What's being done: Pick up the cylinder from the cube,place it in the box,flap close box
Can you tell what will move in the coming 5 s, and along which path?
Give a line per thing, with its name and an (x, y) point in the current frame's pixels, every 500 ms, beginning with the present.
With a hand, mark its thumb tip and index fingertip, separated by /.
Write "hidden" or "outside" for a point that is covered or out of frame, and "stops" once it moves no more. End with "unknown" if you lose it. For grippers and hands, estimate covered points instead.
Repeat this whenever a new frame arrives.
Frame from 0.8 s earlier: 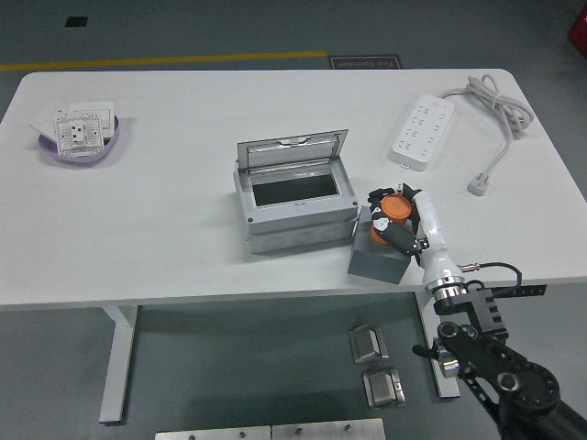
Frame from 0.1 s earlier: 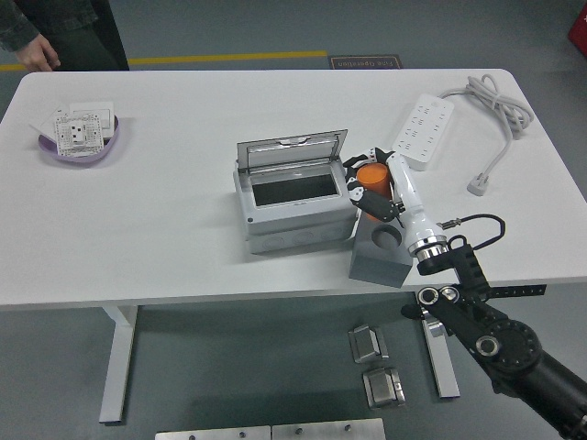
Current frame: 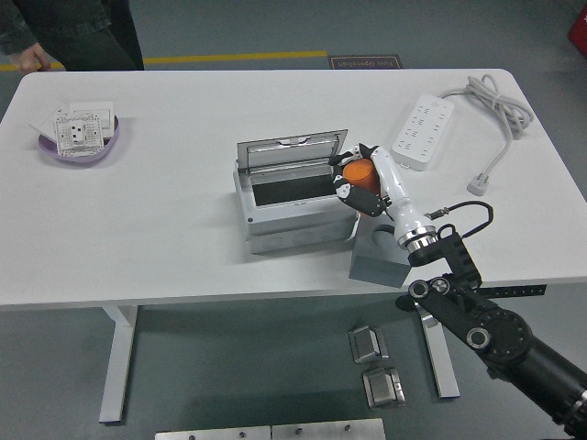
orange cylinder: (363, 184) (308, 171) (298, 171) (299, 183) (298, 195) (293, 205) hidden hidden hidden hidden hidden
transparent hinged box lid: (292, 150) (292, 150) (291, 147) (290, 145) (288, 144) (289, 149) (289, 155) (289, 170) (293, 182) stops
white and black robot hand: (337, 175)/(330, 162) (278, 174)/(270, 165) (271, 179)/(262, 170) (262, 194)/(254, 153) (257, 198)/(253, 129) (268, 160)/(274, 88) (266, 152)/(270, 92) (267, 182)/(260, 137) (287, 196)/(274, 150) (334, 166)/(334, 120) (421, 134)/(444, 96)
human hand on the left: (49, 67)/(39, 74) (91, 67)/(86, 74) (158, 20)/(160, 30) (167, 33)/(168, 42) (176, 43)/(175, 50) (178, 38)/(179, 46) (178, 37)/(179, 45) (176, 34)/(178, 42) (174, 27)/(177, 38) outside outside
human hand on the right: outside (251, 37)/(262, 49) (268, 130)/(278, 138) (271, 125)/(280, 138) (274, 121)/(281, 143) (274, 122)/(280, 157) (274, 119)/(279, 155) (272, 118)/(278, 150) (254, 114)/(261, 134) (227, 104)/(237, 116) outside

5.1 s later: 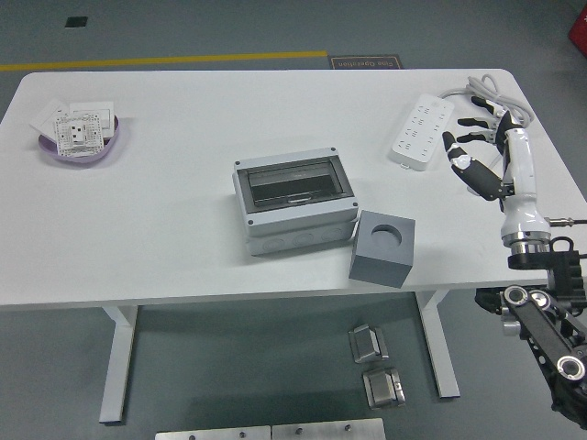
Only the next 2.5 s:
white and black robot hand: (445, 134)/(471, 98) (506, 119)/(548, 86) (486, 127)/(526, 92) (468, 121)/(507, 82) (460, 127)/(498, 89) (460, 131)/(497, 93)

